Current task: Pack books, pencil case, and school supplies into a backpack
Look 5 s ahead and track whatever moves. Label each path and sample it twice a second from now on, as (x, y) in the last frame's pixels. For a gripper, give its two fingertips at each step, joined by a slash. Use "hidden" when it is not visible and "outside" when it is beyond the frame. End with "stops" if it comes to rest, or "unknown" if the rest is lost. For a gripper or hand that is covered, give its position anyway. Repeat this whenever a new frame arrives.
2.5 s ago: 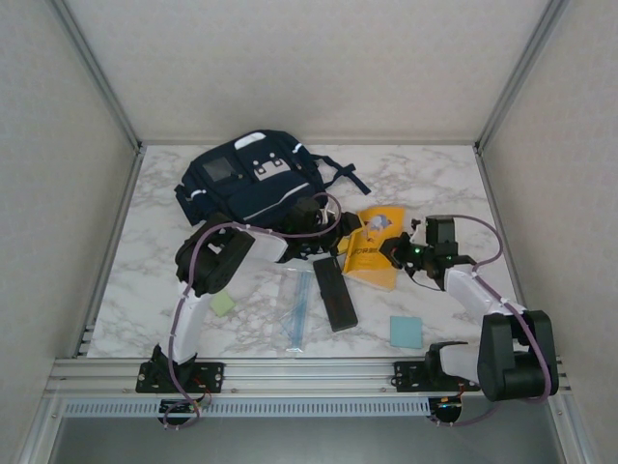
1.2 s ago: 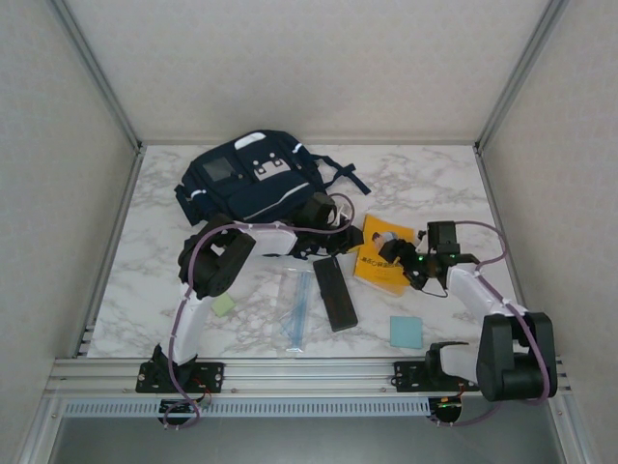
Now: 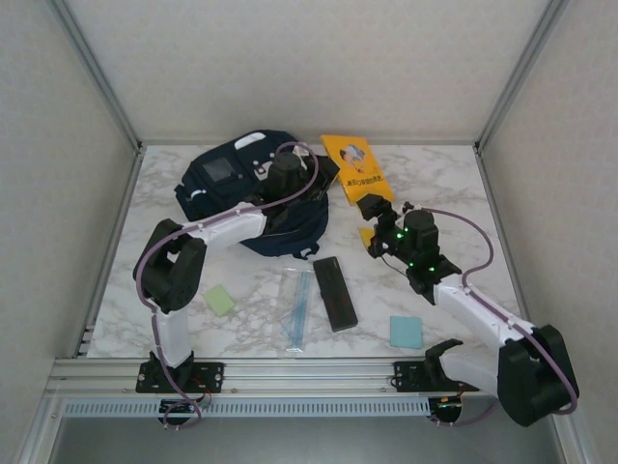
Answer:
navy blue backpack: (257, 193) (257, 193) (257, 193) (257, 193) (257, 193) (264, 196) (270, 199) (272, 201) stops
yellow picture book: (357, 170) (355, 180) (367, 190) (384, 203) (390, 208) (374, 211) (333, 214) (285, 218) (283, 219) hidden hidden
left gripper: (338, 169)/(333, 176) (333, 177)/(328, 187) (333, 184)/(323, 202) (310, 203)/(304, 214) (295, 206)/(289, 212) (288, 184)/(283, 189) (288, 171)/(283, 175) (291, 171)/(286, 176) (291, 170)/(286, 175) (285, 174)/(281, 181) (275, 178)/(272, 186)
right gripper: (359, 202)/(360, 230) (358, 204)/(360, 221) (365, 214)/(368, 222) (384, 227)/(387, 234) (389, 233)/(392, 240) (378, 233)/(381, 240) (340, 224)/(343, 231) (292, 210)/(295, 217) (287, 214)/(290, 220) (313, 209)/(314, 221) (343, 205)/(342, 217)

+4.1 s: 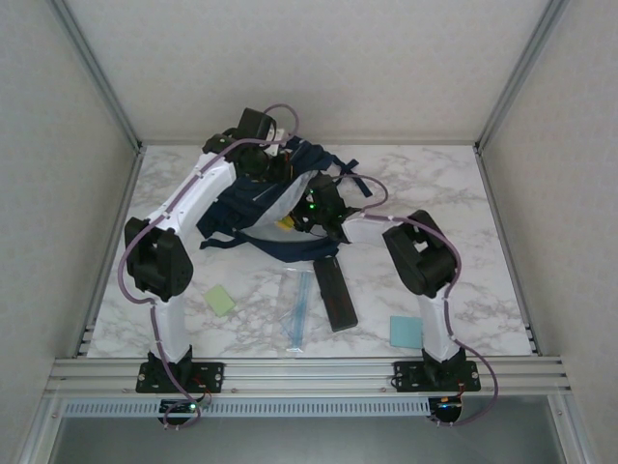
navy blue backpack: (272, 201) (274, 201) (276, 200) (276, 199) (276, 198) (277, 197) (285, 197) stops
left gripper: (292, 172)/(287, 177) (282, 175)/(278, 182) (273, 178)/(270, 188) (255, 198)/(252, 206) (238, 219)/(235, 225) (241, 214)/(239, 220) (255, 211)/(252, 217) (257, 213)/(255, 219) (259, 214)/(256, 220) (254, 213)/(251, 218) (255, 212)/(252, 218)
right gripper: (291, 212)/(294, 223) (321, 208)/(322, 220) (351, 204)/(350, 216) (341, 216)/(339, 226) (324, 229)/(322, 237) (314, 225)/(314, 232) (321, 204)/(321, 212) (290, 222)/(290, 229) (259, 237)/(261, 245) (257, 234)/(260, 241) (274, 243)/(276, 251)

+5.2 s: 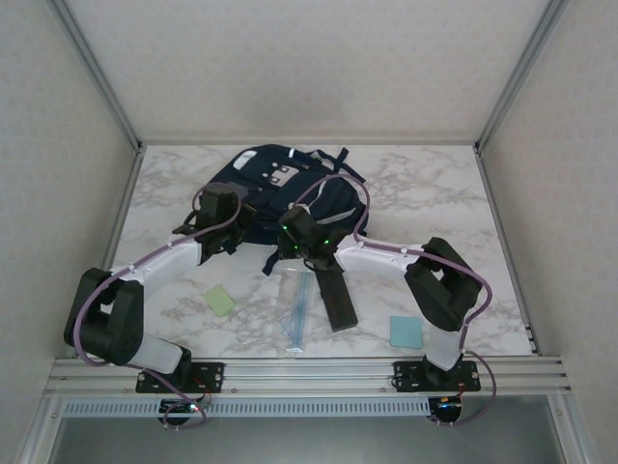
navy blue backpack: (288, 197) (292, 197) (317, 193) (314, 194) (311, 195) (306, 190) (300, 185) (290, 185) (278, 184) (272, 185) (270, 186)
left gripper: (255, 212)/(252, 218) (257, 208)/(254, 214) (274, 184)/(271, 189) (282, 202)/(279, 208) (291, 220)/(287, 226) (278, 208)/(272, 216) (265, 195)/(256, 205) (255, 186)/(231, 208) (258, 210)/(237, 240) (254, 220)/(238, 248) (245, 222)/(235, 239)
right gripper: (280, 246)/(282, 254) (300, 253)/(303, 263) (315, 255)/(320, 263) (309, 256)/(314, 265) (302, 257)/(308, 268) (321, 243)/(327, 252) (340, 228)/(345, 236) (329, 220)/(333, 228) (287, 229)/(291, 237) (282, 228)/(286, 237) (301, 222)/(306, 230)

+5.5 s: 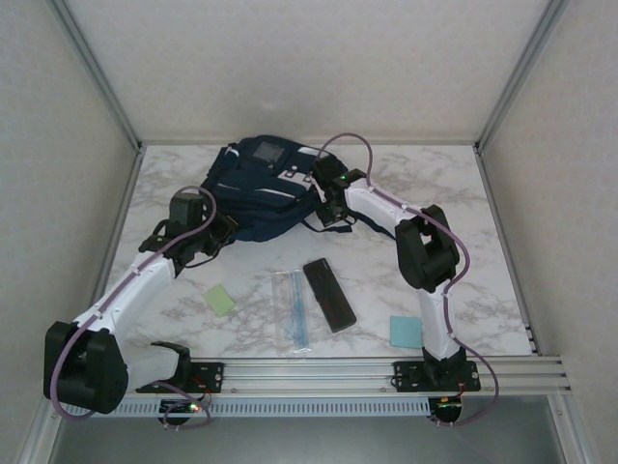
navy blue backpack: (268, 188) (269, 193) (270, 195) (272, 196) (297, 197) (306, 192) (306, 191) (304, 192) (299, 193) (294, 194) (293, 194)
left gripper: (237, 223)/(233, 231) (231, 226)/(227, 233) (229, 228)/(225, 235) (231, 230)/(227, 237) (237, 214)/(234, 221) (246, 187)/(244, 194) (266, 203)/(265, 211) (273, 208)/(272, 217) (280, 214)/(278, 223) (287, 220)/(285, 228) (316, 223)/(311, 232)
right gripper: (320, 217)/(324, 224) (331, 217)/(334, 226) (328, 204)/(330, 212) (332, 192)/(333, 200) (350, 219)/(351, 226) (342, 228)/(343, 235) (323, 210)/(324, 219) (307, 211)/(322, 226) (311, 211)/(326, 226) (330, 208)/(335, 218) (362, 216)/(363, 224)

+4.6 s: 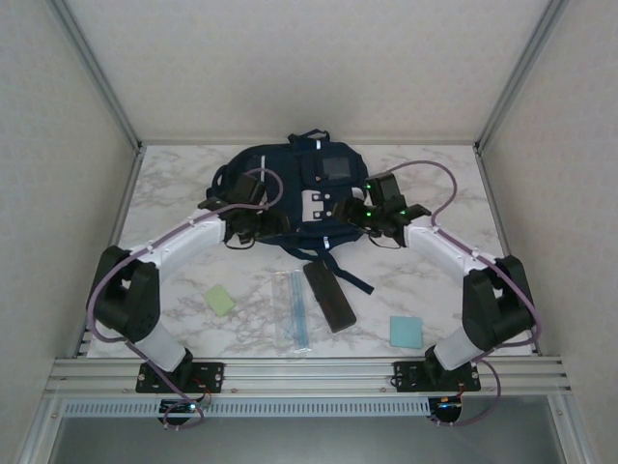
navy blue backpack: (293, 194) (293, 194) (293, 194) (292, 194) (292, 194) (292, 194) (295, 189) (301, 185) (307, 185) stops
left gripper: (289, 221)/(287, 230) (318, 224)/(312, 232) (317, 230)/(310, 235) (311, 230)/(304, 234) (305, 227)/(297, 232) (298, 218)/(292, 223) (289, 219)/(282, 224) (285, 216)/(279, 221) (289, 209)/(284, 215) (296, 205)/(291, 212) (284, 207)/(279, 213)
right gripper: (335, 208)/(337, 216) (363, 218)/(365, 225) (360, 223)/(362, 230) (361, 221)/(363, 228) (356, 221)/(358, 229) (329, 236)/(331, 243) (338, 226)/(340, 232) (337, 212)/(345, 226) (327, 204)/(345, 229) (306, 202)/(318, 227) (310, 211)/(314, 222)

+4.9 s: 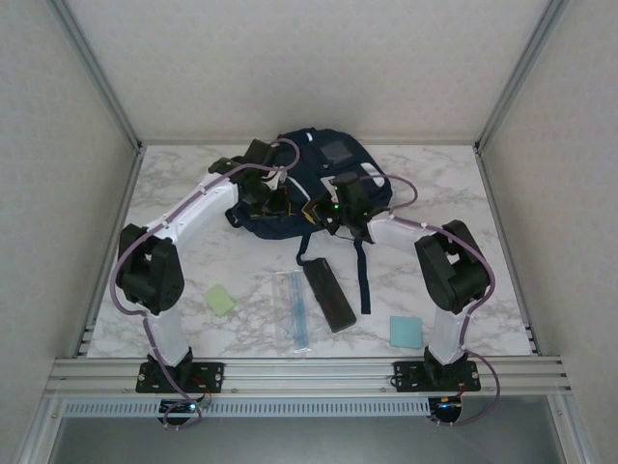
navy blue backpack: (311, 186) (310, 197) (309, 198) (308, 198) (308, 198) (309, 197) (308, 197) (308, 196) stops
left gripper: (290, 209)/(285, 215) (261, 200)/(255, 206) (294, 215)/(288, 223) (314, 227)/(304, 235) (313, 233)/(295, 239) (320, 239)/(302, 244) (317, 237)/(308, 242) (314, 235)/(309, 239) (309, 232)/(304, 237) (301, 228)/(295, 233) (297, 224)/(289, 229)
right gripper: (303, 209)/(309, 220) (335, 220)/(336, 227) (328, 220)/(329, 227) (324, 219)/(325, 227) (323, 219)/(324, 226) (325, 217)/(326, 224) (324, 215)/(325, 222) (323, 214)/(324, 221) stops

